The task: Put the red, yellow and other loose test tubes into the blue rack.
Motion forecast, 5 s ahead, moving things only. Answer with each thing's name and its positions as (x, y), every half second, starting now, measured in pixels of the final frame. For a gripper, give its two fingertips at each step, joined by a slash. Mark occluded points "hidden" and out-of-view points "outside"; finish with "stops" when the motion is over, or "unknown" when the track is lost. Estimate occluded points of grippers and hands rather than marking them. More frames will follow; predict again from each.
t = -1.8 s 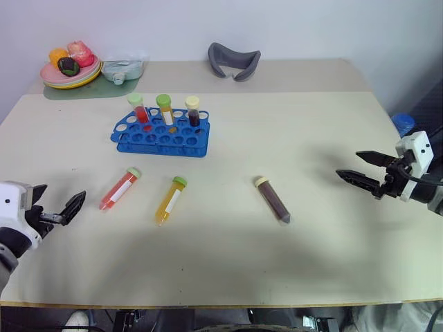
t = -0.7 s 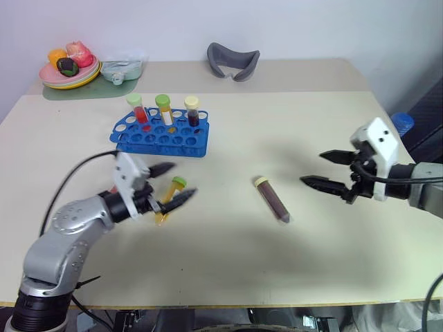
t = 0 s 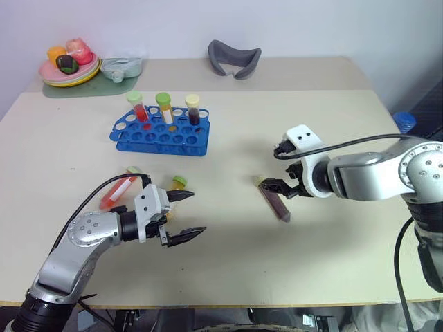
dark brown test tube with cream cap: (273, 200) (273, 200) (274, 199) (274, 196) (224, 127) (180, 110) (178, 114) (182, 117) (180, 119) (176, 120) (176, 122)
yellow test tube with green cap: (170, 201) (170, 201) (170, 201) (170, 201) (170, 201) (166, 200) (166, 200) (162, 201) stops
red test tube with pale green cap: (120, 189) (120, 189) (120, 189) (120, 189) (120, 189) (115, 190) (114, 190) (111, 191) stops
left gripper: (195, 194)/(206, 228) (195, 195)/(207, 229) (198, 190)/(212, 224) (196, 187)/(210, 221) (136, 161)/(163, 181) (108, 150)/(141, 163) (109, 152)/(142, 164) (109, 153)/(143, 164) (111, 152)/(144, 164) stops
right gripper: (260, 184)/(285, 170) (260, 197)/(283, 182) (264, 199)/(281, 188) (265, 194)/(278, 186) (213, 127)/(230, 116) (167, 109)/(186, 102) (165, 110)/(183, 105) (170, 112)/(187, 107) (167, 116)/(184, 109) (163, 117)/(181, 111) (161, 118)/(181, 110)

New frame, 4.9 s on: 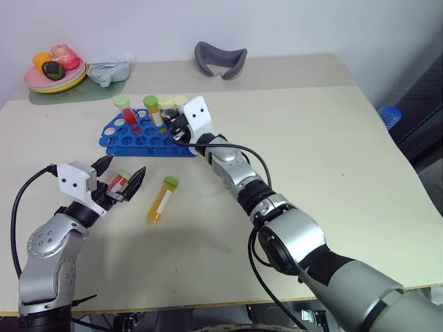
dark brown test tube with cream cap: (175, 121) (179, 127) (183, 133) (190, 131) (189, 131) (190, 131) (191, 131) stops
yellow test tube with green cap: (161, 201) (161, 201) (161, 201) (167, 199) (167, 199) (167, 199) (166, 198) (165, 197) (163, 196) (158, 194) (151, 160)
red test tube with pale green cap: (111, 192) (111, 192) (111, 192) (116, 189) (116, 189) (116, 189) (117, 189) stops
left gripper: (113, 154)/(145, 166) (113, 154)/(145, 166) (113, 154)/(145, 165) (122, 147)/(154, 161) (153, 168)/(181, 181) (153, 185)/(178, 197) (152, 189)/(175, 200) (152, 190)/(174, 199) (152, 191)/(174, 199) (152, 190)/(165, 196) (145, 158)/(158, 163)
right gripper: (162, 118)/(181, 112) (156, 118)/(179, 104) (151, 118)/(177, 96) (213, 159)/(228, 127) (241, 202)/(246, 167) (242, 207)/(247, 172) (240, 208)/(244, 173) (236, 210)/(242, 174) (233, 211)/(239, 174) stops

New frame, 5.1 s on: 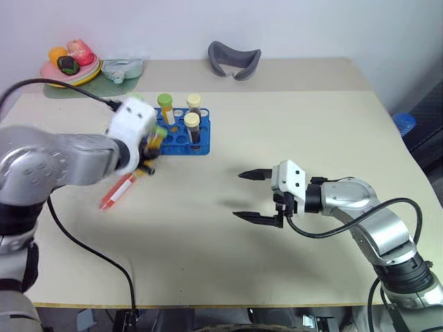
yellow test tube with green cap: (150, 151) (158, 139) (165, 126) (167, 118) (166, 122) (165, 126) (166, 131) stops
left gripper: (143, 149)/(157, 154) (150, 137)/(165, 140) (158, 125)/(172, 125) (158, 114)/(174, 115) (156, 117)/(175, 118) (154, 120)/(176, 121) (133, 112)/(167, 119) (105, 144)/(137, 158) (105, 171)/(135, 186) (107, 179)/(130, 192) (106, 182)/(122, 192)
right gripper: (233, 212)/(238, 175) (231, 199)/(241, 164) (229, 185)/(243, 154) (228, 174)/(245, 145) (227, 175)/(244, 146) (227, 176)/(243, 146) (227, 178)/(243, 147) (226, 180)/(241, 149) (220, 182)/(235, 150) (218, 183)/(233, 152) (216, 184)/(232, 152)

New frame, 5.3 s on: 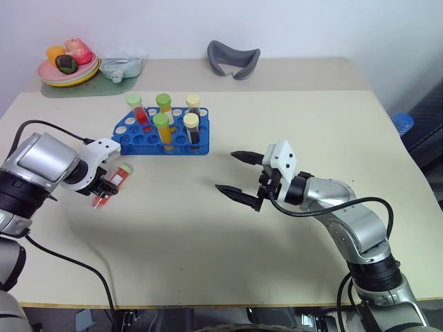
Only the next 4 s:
red test tube with pale green cap: (112, 185) (115, 158) (121, 122) (131, 117) (132, 120) (133, 124) (134, 130) stops
left gripper: (105, 183)/(117, 190) (108, 156)/(122, 161) (115, 123)/(130, 124) (124, 119)/(141, 118) (125, 122)/(141, 121) (124, 125)/(145, 124) (121, 127)/(152, 126) (102, 122)/(141, 127) (70, 169)/(107, 181)
right gripper: (215, 185)/(230, 153) (213, 183)/(229, 151) (211, 179)/(227, 148) (211, 178)/(228, 148) (210, 180)/(227, 149) (210, 181)/(226, 150) (210, 181)/(226, 150) (216, 185)/(232, 154) (290, 170)/(309, 147)

